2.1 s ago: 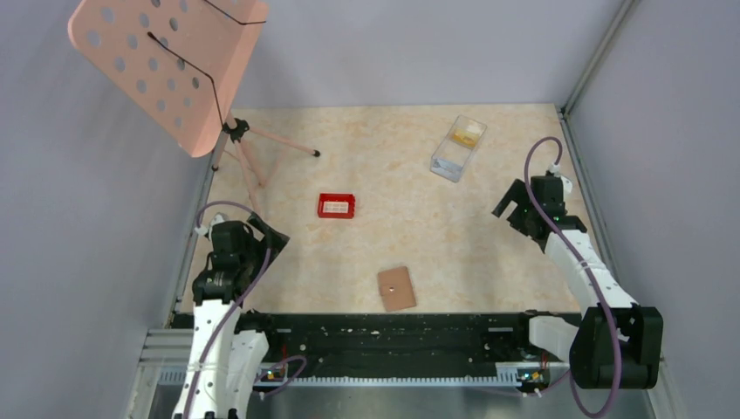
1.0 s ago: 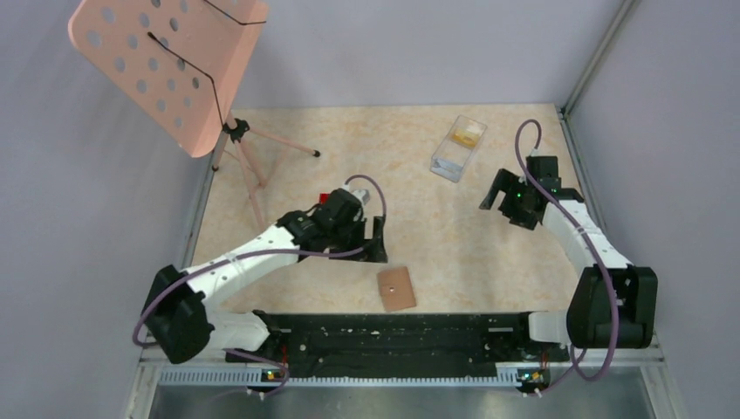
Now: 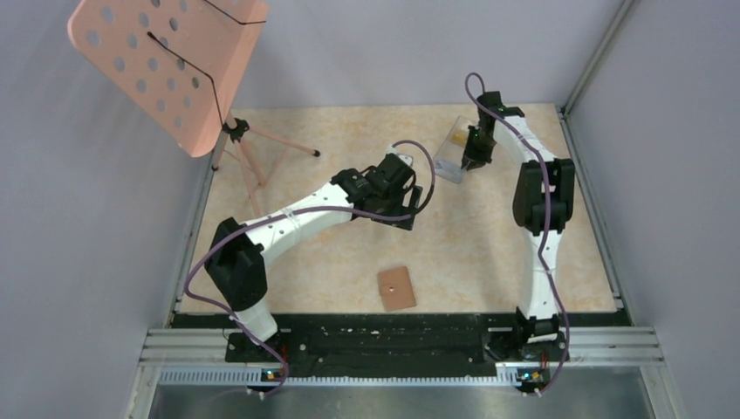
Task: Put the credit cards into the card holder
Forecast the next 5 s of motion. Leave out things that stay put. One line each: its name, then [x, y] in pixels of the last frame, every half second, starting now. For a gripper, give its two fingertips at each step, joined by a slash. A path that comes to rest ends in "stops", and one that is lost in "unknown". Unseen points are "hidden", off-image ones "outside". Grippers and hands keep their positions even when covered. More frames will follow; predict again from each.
clear plastic box with cards: [457, 149] [436, 163] [432, 177] [426, 179] stops
brown leather card holder: [397, 288] [397, 288] [397, 288] [397, 288] [397, 288] [396, 288] [395, 284] [398, 266] [404, 257] stops
robot's left gripper: [377, 216]/[408, 224] [371, 222]/[401, 228] [367, 229]/[398, 234] [359, 239]/[389, 243] [353, 270]/[382, 270] [374, 295]/[390, 290] [382, 292]/[396, 287] [373, 259]/[397, 256] [385, 250]/[401, 250] [388, 257]/[406, 257] [385, 261]/[390, 262]
robot's right gripper: [462, 169]/[466, 170] [451, 182]/[451, 182] [448, 199]/[462, 197] [422, 216]/[435, 216] [416, 243]/[434, 245] [408, 282]/[421, 288] [404, 282]/[404, 282] [406, 250]/[407, 250] [414, 257]/[414, 257] [413, 251]/[413, 251] [414, 250]/[414, 250]

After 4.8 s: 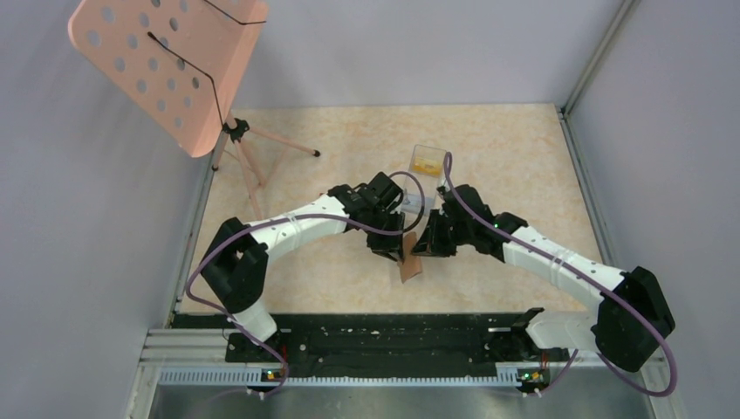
clear plastic box with cards: [422, 179] [422, 179] [422, 179] [422, 179] [422, 179] [422, 179] [422, 179] [422, 179] [424, 183] [430, 194] [432, 202]
brown leather card holder: [409, 257] [409, 262] [409, 262] [409, 263] [408, 262] [400, 260] [394, 260] [395, 256] [397, 254] [399, 258] [398, 261]
robot's left gripper: [396, 258]/[402, 259] [370, 268]/[377, 268] [372, 265]/[390, 261] [381, 267]/[392, 264] [389, 267]/[390, 266] [385, 260]/[385, 260] [387, 249]/[387, 249] [390, 242]/[390, 242] [393, 238]/[393, 238] [392, 241]/[392, 241] [384, 252]/[384, 252]
robot's right gripper: [413, 252]/[414, 252] [416, 256]/[417, 256] [417, 256]/[417, 256] [418, 257]/[418, 257] [416, 256]/[417, 256] [412, 236]/[431, 243] [430, 173]/[460, 176] [426, 156]/[454, 154] [428, 162]/[443, 162] [440, 174]/[441, 174] [440, 197]/[455, 198]

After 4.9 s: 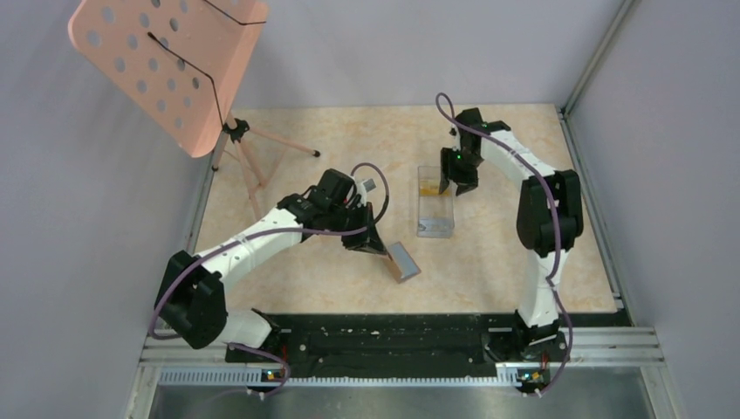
clear plastic box with cards: [435, 201] [417, 205] [409, 204] [406, 201] [405, 192] [414, 200] stops
brown leather card holder: [400, 260] [386, 267] [381, 272] [380, 274] [379, 274] [378, 273] [383, 266] [382, 257] [379, 247] [384, 248] [391, 253]
robot's left gripper: [385, 251]/[385, 251] [377, 255]/[377, 255] [367, 264]/[367, 264] [366, 264]/[366, 264] [367, 263]/[367, 263] [370, 261]/[370, 261] [376, 256]/[376, 256] [388, 243]/[388, 243] [373, 236]/[373, 236] [372, 241]/[372, 241] [384, 246]/[384, 246]
robot's right gripper: [440, 193]/[455, 194] [412, 224]/[428, 227] [399, 189]/[427, 189] [424, 182]/[446, 178] [436, 187]/[437, 187] [449, 202]/[451, 202] [443, 199]/[471, 195] [418, 220]/[439, 217] [414, 216]/[434, 211] [406, 205]/[422, 195] [385, 214]/[389, 204]

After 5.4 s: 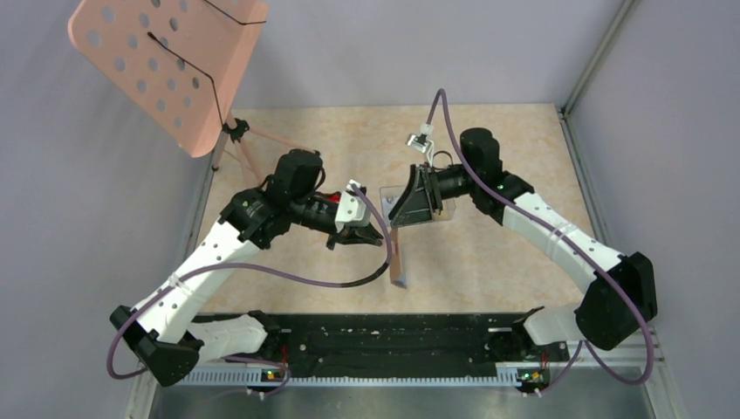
brown leather card holder: [398, 258] [395, 261] [391, 265] [393, 264] [397, 260] [417, 239] [420, 237] [416, 238] [417, 240] stops
robot's left gripper: [382, 241]/[382, 241] [381, 237]/[381, 237] [387, 229]/[387, 229] [391, 223]/[391, 223] [388, 204]/[393, 228] [366, 207]/[387, 228] [377, 248]/[395, 248] [388, 246]/[400, 245] [394, 246]/[403, 246] [397, 243]/[404, 244] [397, 239]/[405, 239]
robot's right gripper: [389, 224]/[388, 217] [400, 239]/[398, 233] [403, 247]/[406, 237] [396, 255]/[402, 244] [397, 243]/[397, 243] [416, 228]/[416, 228] [425, 220]/[425, 220] [419, 223]/[419, 223] [419, 226]/[419, 226] [421, 228]/[421, 228] [422, 232]/[422, 232]

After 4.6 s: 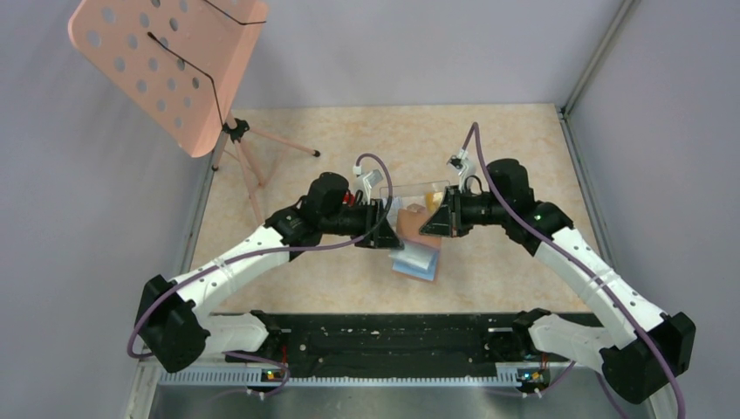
brown leather card holder: [417, 243] [419, 245] [417, 248] [415, 249] [416, 248] [414, 247] [407, 235] [405, 233] [404, 237] [401, 242] [397, 250]
robot's left gripper: [397, 244]/[403, 245] [397, 240]/[405, 241] [401, 234]/[415, 234] [398, 225]/[410, 223] [392, 234]/[402, 234] [396, 239]/[407, 237] [385, 230]/[394, 233] [380, 225]/[392, 230] [383, 218]/[396, 224] [397, 224]/[397, 224] [394, 239]/[394, 239]
robot's right gripper: [421, 229]/[421, 229] [422, 232]/[422, 232] [421, 233]/[421, 233] [418, 231]/[418, 231] [418, 233]/[418, 233] [415, 231]/[415, 231] [410, 220]/[410, 220] [407, 217]/[407, 217] [408, 220]/[408, 220] [407, 218]/[408, 218] [412, 231]/[421, 226]

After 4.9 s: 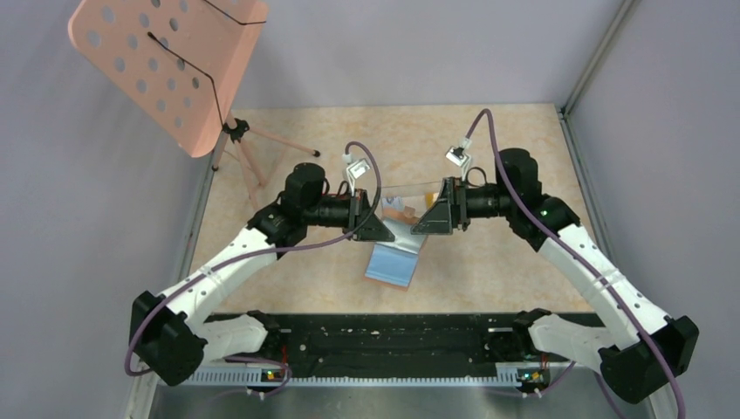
clear plastic box with cards: [417, 204] [417, 204] [417, 204] [417, 204] [417, 204] [417, 204] [417, 204] [414, 205] [405, 208] [398, 214] [392, 224]
brown leather card holder: [397, 249] [398, 257] [400, 254] [424, 270] [436, 269] stops
robot's left gripper: [394, 236]/[394, 236] [397, 244]/[397, 244] [378, 227]/[396, 232] [358, 214]/[381, 218] [355, 220]/[378, 224] [352, 225]/[376, 229] [356, 228]/[381, 228] [383, 204]/[405, 197] [398, 203]/[416, 193] [390, 210]/[407, 202] [389, 215]/[400, 211]
robot's right gripper: [411, 228]/[420, 224] [406, 246]/[409, 244] [407, 243]/[407, 243] [436, 265]/[436, 265] [445, 264]/[454, 275] [456, 258]/[479, 279] [449, 227]/[479, 238] [447, 180]/[468, 189] [437, 192]/[448, 195] [430, 206]/[431, 206] [423, 222]/[424, 222]

